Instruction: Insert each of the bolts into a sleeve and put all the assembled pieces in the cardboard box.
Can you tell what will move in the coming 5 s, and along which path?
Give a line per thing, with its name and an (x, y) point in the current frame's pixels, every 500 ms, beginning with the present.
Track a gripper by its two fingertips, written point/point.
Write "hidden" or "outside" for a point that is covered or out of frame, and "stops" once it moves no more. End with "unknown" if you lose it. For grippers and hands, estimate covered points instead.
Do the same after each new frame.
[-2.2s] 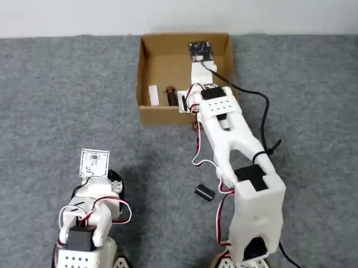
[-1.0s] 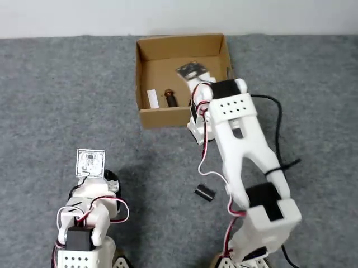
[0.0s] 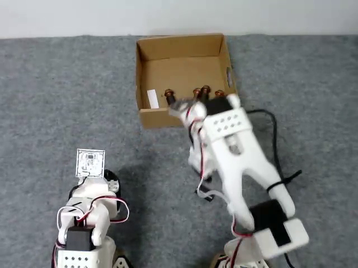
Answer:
cardboard box: (187, 81) (187, 81) (187, 81) (187, 81) (187, 81) (187, 81) (187, 81) (187, 81) (187, 80) (189, 74) (189, 74)
black sleeve: (205, 193) hidden hidden hidden hidden hidden (272, 185) (275, 183) stops
bolt with black sleeve: (171, 99) (171, 99) (171, 99) (171, 99) (171, 99) (171, 99) (171, 99) hidden (171, 98) (173, 91) (173, 91)
left gripper: (106, 173)/(110, 174) (106, 173)/(110, 174) (106, 172)/(110, 173) (106, 172)/(110, 173) (110, 169)/(115, 170) (121, 162)/(128, 163) (138, 152)/(145, 153) (170, 131)/(176, 133) (186, 120)/(194, 123) (195, 116)/(203, 120) (191, 116)/(200, 125)
right gripper: (200, 179)/(213, 170) (200, 194)/(212, 183) (203, 193)/(214, 185) (208, 183)/(219, 178) (221, 179)/(232, 177) (244, 182)/(257, 183) (263, 184)/(277, 188) (266, 182)/(281, 186) stops

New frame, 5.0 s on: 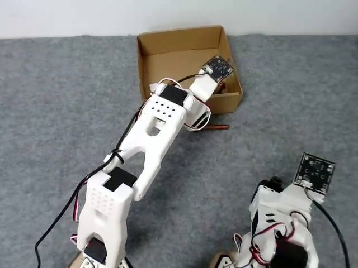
copper bolt: (210, 127) (210, 127) (209, 127) (206, 128) hidden (189, 155) (165, 164) (126, 153) (143, 167) stops
left gripper: (191, 116)/(200, 125) (198, 121)/(206, 133) (199, 123)/(205, 135) (200, 126)/(202, 139) (202, 137)/(204, 144) (185, 152)/(191, 156) (160, 169)/(170, 168) (129, 162)/(135, 155) (123, 163)/(145, 140) (128, 154)/(136, 165) (134, 157)/(140, 170)

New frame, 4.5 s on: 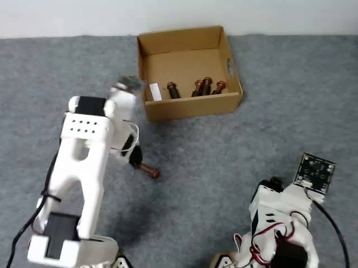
black sleeve: (275, 183) (275, 183) (275, 183) (276, 183) (277, 182) (258, 183) (227, 186) (206, 189) (198, 191) (194, 190) (194, 189)
copper bolt: (143, 167) (143, 167) (143, 167) hidden hidden hidden hidden (159, 154) (170, 160) (182, 159) (186, 160)
left gripper: (128, 154)/(136, 165) (134, 157)/(140, 170) (141, 160)/(145, 175) (142, 162)/(144, 175) (138, 162)/(140, 171) (141, 158)/(145, 164) (148, 152)/(156, 155) (153, 150)/(164, 152) (163, 153)/(174, 156) (175, 151)/(187, 154) (178, 152)/(190, 155)
right gripper: (266, 182)/(281, 186) (266, 182)/(281, 186) (266, 182)/(281, 186) (266, 181)/(281, 186) (266, 180)/(282, 186) (248, 183)/(264, 185) (219, 187)/(234, 184) (198, 192)/(213, 185) (191, 196)/(205, 188) (187, 194)/(201, 185) (186, 192)/(201, 183)

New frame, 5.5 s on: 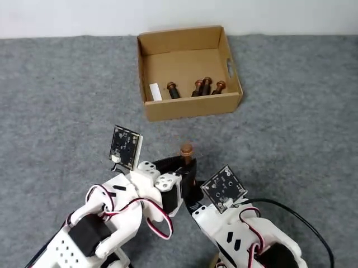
black sleeve: (194, 190) (196, 190) (197, 191) (206, 185) (205, 146) (194, 99) (183, 73) hidden hidden hidden (175, 97)
copper bolt: (190, 164) (193, 173) (197, 183) (208, 180) (206, 142) (195, 96) (183, 76) (184, 86) (183, 89) (178, 92) (173, 92)
bolt with black sleeve: (173, 91) (173, 91) (173, 91) (173, 91) (173, 91) (173, 91) (173, 91) (173, 91) (172, 94) (168, 100) (164, 101)
left gripper: (182, 158)/(194, 161) (168, 162)/(189, 169) (153, 166)/(184, 177) (108, 153)/(116, 154) (111, 165)/(117, 166) stops
right gripper: (187, 193)/(201, 184) (188, 192)/(203, 183) (190, 190)/(205, 181) (199, 182)/(215, 176) (197, 143)/(213, 139) (186, 98)/(202, 94) (175, 79)/(190, 75) (174, 90)/(190, 86) (177, 92)/(194, 88) (186, 91)/(202, 86) (202, 98)/(215, 95)

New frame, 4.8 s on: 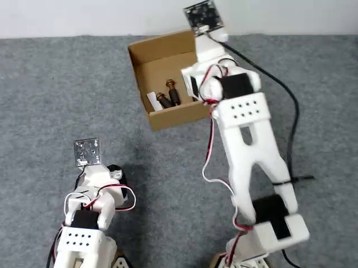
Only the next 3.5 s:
left gripper: (110, 166)/(117, 167) (110, 166)/(117, 167) (110, 166)/(117, 167) (110, 166)/(116, 167) (108, 169)/(115, 170) (108, 182)/(115, 183) (99, 185)/(106, 186) (97, 185)/(104, 186)
right gripper: (194, 85)/(208, 82) (214, 118)/(226, 116) (234, 150)/(244, 150) (244, 170)/(253, 171) (240, 173)/(248, 174) (236, 181)/(243, 182) (233, 193)/(240, 193) (233, 195)/(239, 195)

